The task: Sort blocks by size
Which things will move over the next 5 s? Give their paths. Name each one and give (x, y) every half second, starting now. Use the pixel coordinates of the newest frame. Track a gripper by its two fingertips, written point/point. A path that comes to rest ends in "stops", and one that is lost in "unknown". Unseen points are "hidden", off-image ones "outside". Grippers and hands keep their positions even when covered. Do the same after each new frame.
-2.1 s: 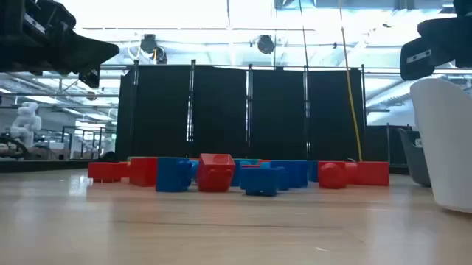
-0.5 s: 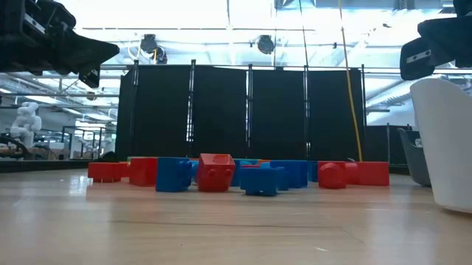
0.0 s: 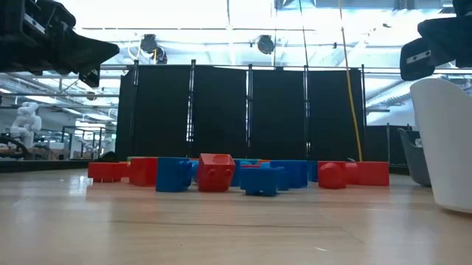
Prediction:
robot's left gripper: (118, 49)/(117, 48) (118, 42)/(117, 41) (123, 31)/(123, 30) (134, 47)/(132, 42) (159, 55)/(160, 53) (146, 109)/(149, 109) (152, 141)/(152, 142) (160, 152)/(158, 154) (163, 158)/(161, 161) (161, 169)/(158, 171) (156, 171)/(156, 172)
robot's right gripper: (424, 26)/(424, 26) (425, 4)/(425, 4) outside (387, 30)/(382, 36) outside (388, 9)/(384, 17) (383, 21)/(379, 29) stops

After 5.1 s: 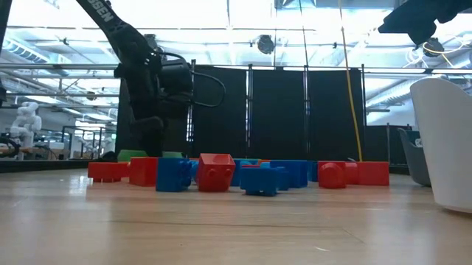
long green block: (151, 162) (150, 160) (143, 147) (102, 90) (34, 32) hidden hidden hidden hidden hidden hidden
robot's left gripper: (156, 171)/(156, 172) (159, 155)/(159, 155) (149, 148)/(149, 148) (118, 76)/(118, 76) (5, 4)/(5, 4) outside outside (174, 65)/(173, 67) (210, 99)/(209, 102) (222, 134)/(220, 142) (224, 153)/(221, 157)
robot's right gripper: (383, 22)/(379, 30) (383, 22)/(379, 30) (384, 26)/(380, 33) (385, 29)/(381, 36) (384, 25)/(380, 33) (384, 25)/(380, 33) (384, 25)/(380, 33) (383, 27)/(379, 34) (385, 41)/(381, 46) (384, 46)/(380, 50) (384, 46)/(380, 50)

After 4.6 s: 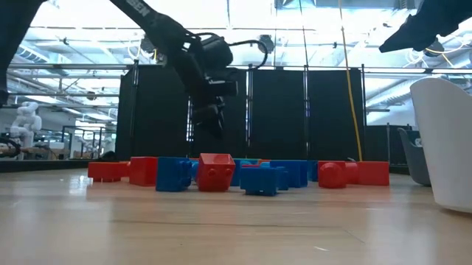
long green block: hidden hidden hidden hidden (233, 163) (234, 165) (235, 147) (210, 60) (116, 40) (21, 20) hidden
robot's left gripper: (226, 135)/(224, 142) (224, 152)/(221, 157) (227, 151)/(223, 153) (226, 154)/(222, 156) (222, 166)/(220, 169) (223, 165)/(222, 167) (223, 143)/(222, 144) (190, 57)/(186, 46) outside outside outside

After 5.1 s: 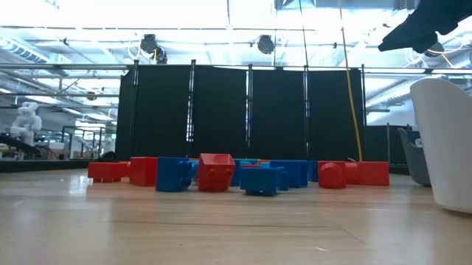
robot's left gripper: outside outside (46, 31)/(15, 1) (212, 64)/(213, 62) (228, 125)/(228, 124) (235, 157)/(234, 158) (232, 147)/(231, 146) (227, 161)/(223, 160) (223, 174)/(218, 174) (220, 173)/(216, 174) (216, 120)/(210, 115)

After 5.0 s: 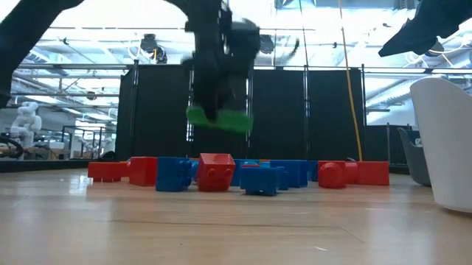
robot's left gripper: (216, 120)/(210, 115) outside outside outside outside outside outside outside outside (155, 48)/(154, 46) (235, 106)/(240, 105)
robot's right gripper: (384, 49)/(380, 54) (384, 49)/(380, 55) (381, 45)/(378, 51) (379, 47)/(376, 53) (376, 51)/(373, 57) (374, 48)/(371, 54) stops

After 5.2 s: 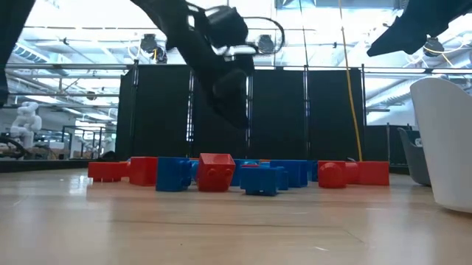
long light blue block: (242, 170) (242, 170) (243, 170) (245, 169) (248, 168) (247, 170) (247, 170) (247, 170) (246, 168) (248, 164) (248, 160)
robot's left gripper: (243, 132)/(249, 131) (249, 158)/(254, 158) (251, 153)/(256, 154) (249, 160)/(254, 160) (245, 163)/(248, 162) (252, 149)/(255, 148) (241, 154)/(242, 153) (240, 162)/(243, 162) (239, 172)/(244, 173) (248, 164)/(251, 164) (250, 149)/(252, 148)

